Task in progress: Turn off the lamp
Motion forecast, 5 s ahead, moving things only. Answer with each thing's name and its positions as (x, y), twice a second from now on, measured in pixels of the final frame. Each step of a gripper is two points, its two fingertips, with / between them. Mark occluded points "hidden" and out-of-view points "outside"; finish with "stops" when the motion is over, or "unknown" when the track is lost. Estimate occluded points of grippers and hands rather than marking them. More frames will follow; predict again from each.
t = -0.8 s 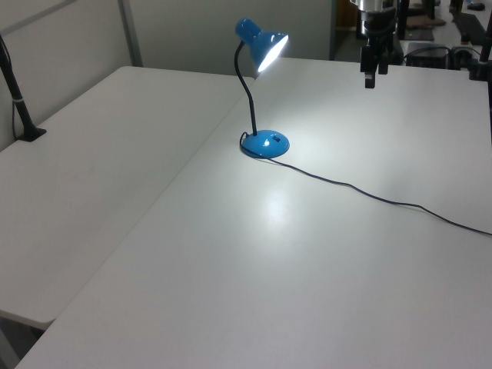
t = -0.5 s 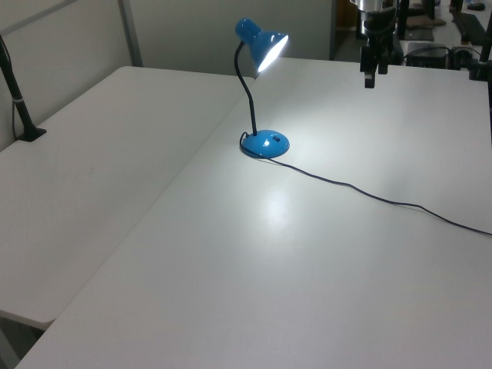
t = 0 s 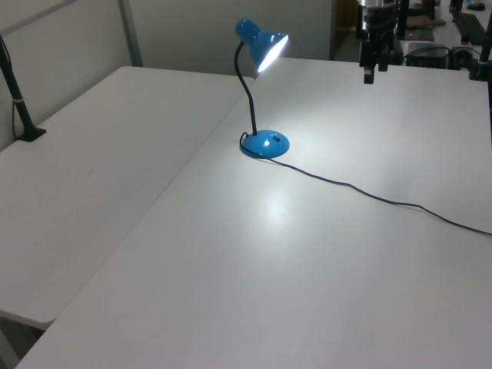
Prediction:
gripper: (383, 72)/(370, 84) (375, 73)/(362, 85) (342, 98)/(342, 99) (298, 113)/(298, 113) (285, 126)/(285, 126) (284, 126)/(284, 127) (285, 129)/(285, 129) (287, 137)/(287, 137) (284, 139)/(284, 139) (281, 138)/(281, 138) (279, 141)/(278, 141)

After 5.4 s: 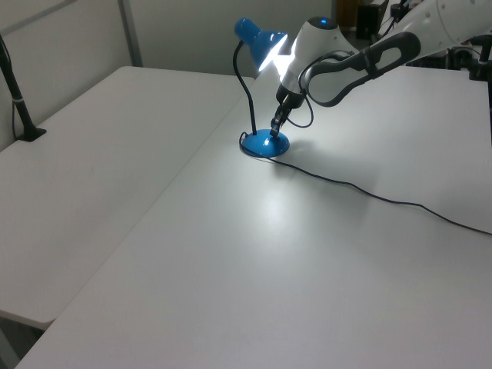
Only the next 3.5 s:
gripper: (274, 135)/(273, 135) (274, 135)/(274, 135) (276, 137)/(276, 137) (279, 140)/(279, 140) (284, 143)/(283, 143) (284, 143)/(284, 143) (303, 138)/(303, 139) (349, 95)/(343, 107)

